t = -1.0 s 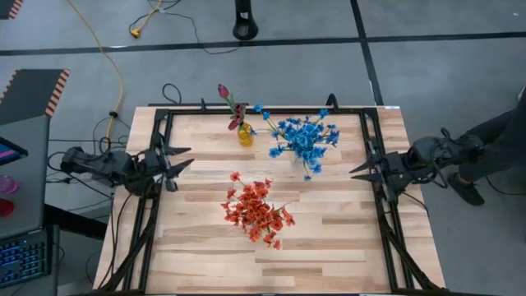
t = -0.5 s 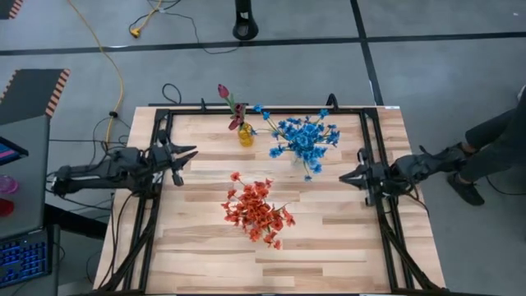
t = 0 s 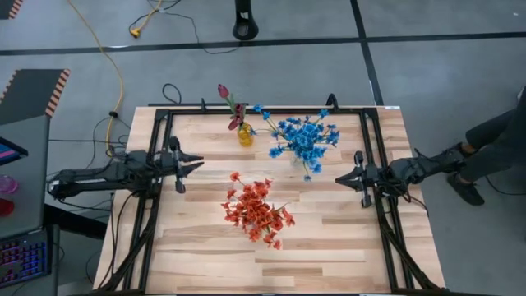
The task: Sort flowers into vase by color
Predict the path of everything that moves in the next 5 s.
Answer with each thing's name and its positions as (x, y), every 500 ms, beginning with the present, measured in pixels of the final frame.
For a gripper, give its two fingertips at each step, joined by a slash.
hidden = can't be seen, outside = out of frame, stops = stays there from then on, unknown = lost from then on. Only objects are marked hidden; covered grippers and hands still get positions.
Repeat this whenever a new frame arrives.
robot's right gripper: (336, 181)/(336, 180) (335, 182)/(335, 181) (335, 182)/(335, 181) (337, 180)/(336, 178) (335, 180)/(335, 178) (332, 181)/(332, 179) (330, 165)/(330, 164) stops

